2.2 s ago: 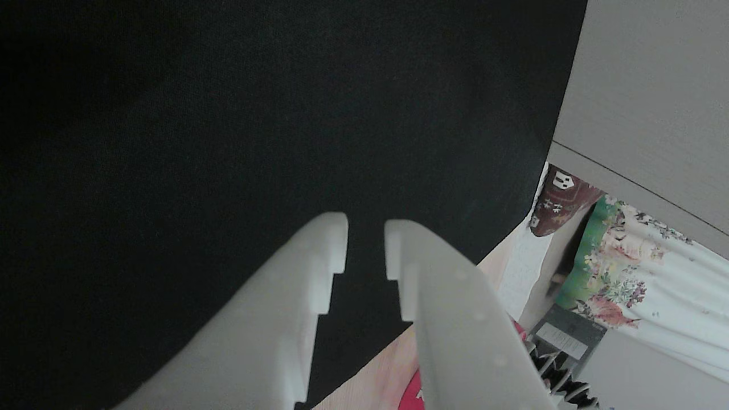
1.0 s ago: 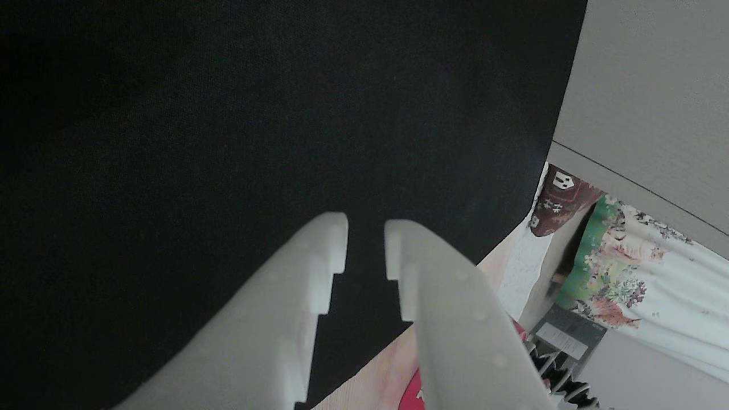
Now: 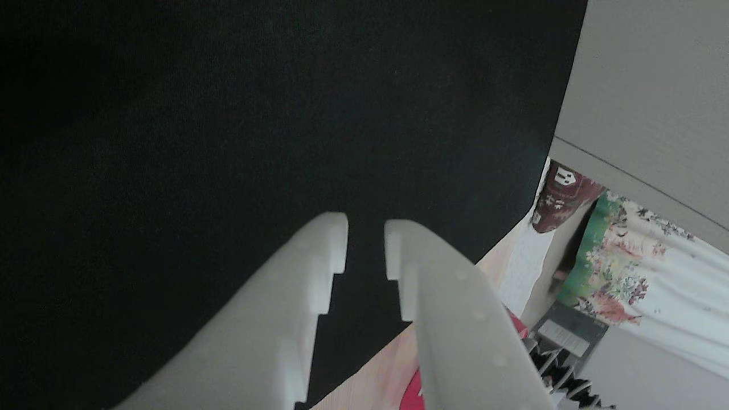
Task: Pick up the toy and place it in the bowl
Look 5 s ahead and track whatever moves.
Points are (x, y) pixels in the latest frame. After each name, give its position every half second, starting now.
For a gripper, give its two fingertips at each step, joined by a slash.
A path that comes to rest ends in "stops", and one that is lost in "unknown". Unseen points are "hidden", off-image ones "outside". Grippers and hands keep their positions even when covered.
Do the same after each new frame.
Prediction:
red meat cube toy: hidden hidden hidden hidden hidden (288, 77) (334, 112) (354, 127) (361, 132) stops
white robot gripper: (341, 215)/(391, 222) (341, 215)/(391, 222) (341, 215)/(391, 222) (341, 215)/(391, 222) (342, 214)/(392, 221) (343, 214)/(393, 221) (343, 214)/(393, 221) (343, 214)/(393, 221) (343, 214)/(448, 222) (343, 214)/(530, 224) (343, 214)/(596, 226)

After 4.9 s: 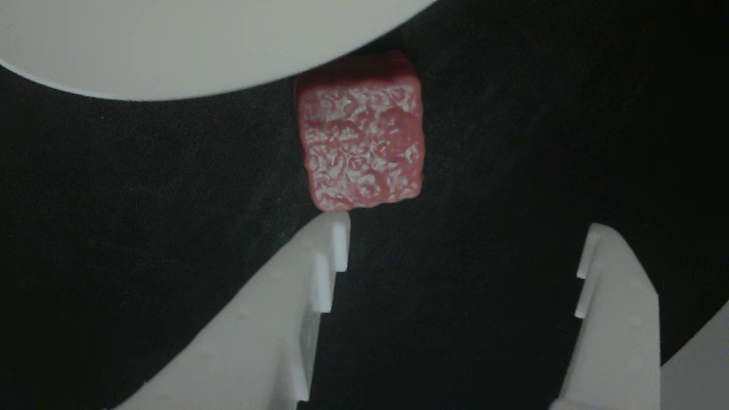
red meat cube toy: (360, 131) (407, 177) (468, 241) (463, 248) (435, 246) (423, 245) (423, 245) (445, 184) (188, 158) hidden hidden
white robot gripper: (343, 214)/(596, 226) (343, 214)/(596, 226) (343, 214)/(596, 226) (342, 214)/(576, 225) (338, 214)/(528, 225) (337, 214)/(508, 224) (337, 214)/(507, 224) (340, 214)/(550, 224) (341, 214)/(399, 221) (341, 216)/(393, 224) (341, 215)/(391, 223)

